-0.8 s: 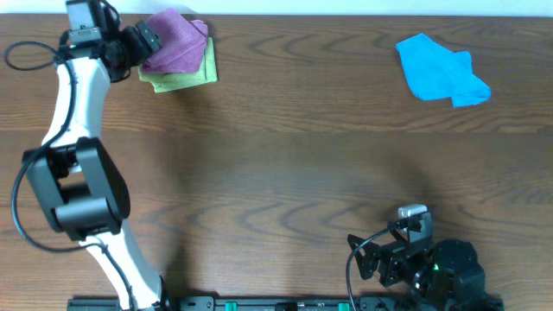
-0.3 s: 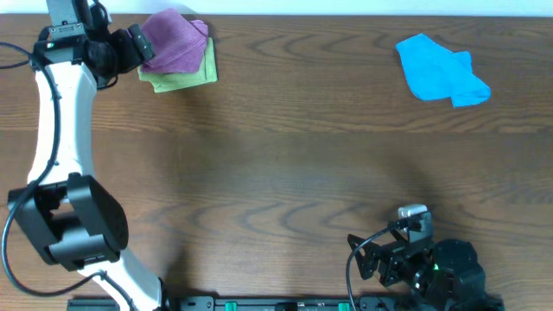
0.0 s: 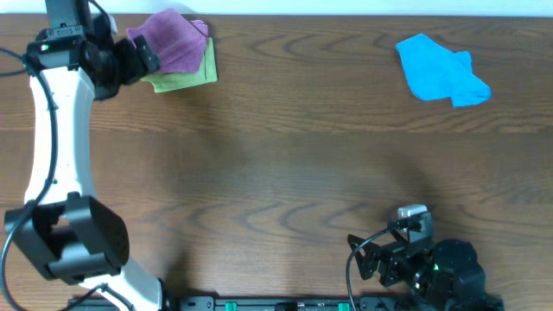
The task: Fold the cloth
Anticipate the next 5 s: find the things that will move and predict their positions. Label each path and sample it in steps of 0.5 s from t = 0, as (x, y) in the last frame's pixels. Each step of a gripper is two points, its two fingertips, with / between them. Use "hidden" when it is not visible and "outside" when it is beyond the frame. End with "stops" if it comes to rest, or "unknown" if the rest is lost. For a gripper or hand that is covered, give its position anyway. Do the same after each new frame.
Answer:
robot's left gripper: (123, 81)/(158, 61) (91, 132)/(140, 114) (115, 188)/(161, 175) (129, 217)/(173, 208) (130, 226)/(172, 217) (132, 229)/(175, 222) stops
robot's right gripper: (350, 238)/(387, 226) (350, 238)/(387, 226) (350, 238)/(387, 226) (350, 238)/(387, 226) (350, 238)/(387, 226) (350, 238)/(387, 226) (350, 238)/(387, 226) (350, 236)/(387, 223) (369, 202)/(410, 198) (376, 212)/(419, 206) (375, 215)/(418, 209)

